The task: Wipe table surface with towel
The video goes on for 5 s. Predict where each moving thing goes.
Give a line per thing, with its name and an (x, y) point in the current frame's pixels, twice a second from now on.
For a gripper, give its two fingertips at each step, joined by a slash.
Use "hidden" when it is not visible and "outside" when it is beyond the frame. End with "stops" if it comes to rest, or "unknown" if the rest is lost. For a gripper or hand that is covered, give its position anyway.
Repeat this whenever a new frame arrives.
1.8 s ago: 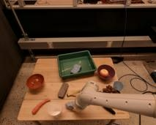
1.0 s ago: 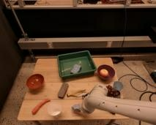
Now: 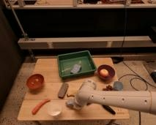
blue-gray towel: (72, 104) (74, 106) (76, 108) (75, 108) (71, 107) (69, 107) (74, 109) (75, 105) (72, 104) (71, 107) (74, 111)
robot's right gripper: (76, 104)/(76, 106) (74, 112)/(74, 114) (81, 112)/(80, 114) (81, 105)/(80, 106) (76, 102)/(76, 103) (73, 107)/(73, 108) (79, 110)/(79, 112) (81, 106)/(81, 107) (76, 102)/(76, 104) (74, 107)/(74, 109) (79, 111)/(79, 113)

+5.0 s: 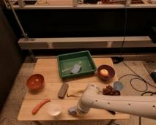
blue-gray towel: (74, 111) (77, 107) (73, 101) (70, 106) (73, 110) (77, 107) (74, 102) (70, 103) (70, 109) (76, 108) (78, 103)
robot's right gripper: (79, 111)/(79, 113) (81, 107)/(81, 108) (77, 102)/(77, 103) (74, 105)/(74, 107) (77, 111)/(77, 112) (82, 108)/(82, 109) (79, 101)/(79, 102) (74, 104)/(74, 105) (73, 110)/(73, 111) (81, 110)/(80, 111) (84, 103)/(83, 104)

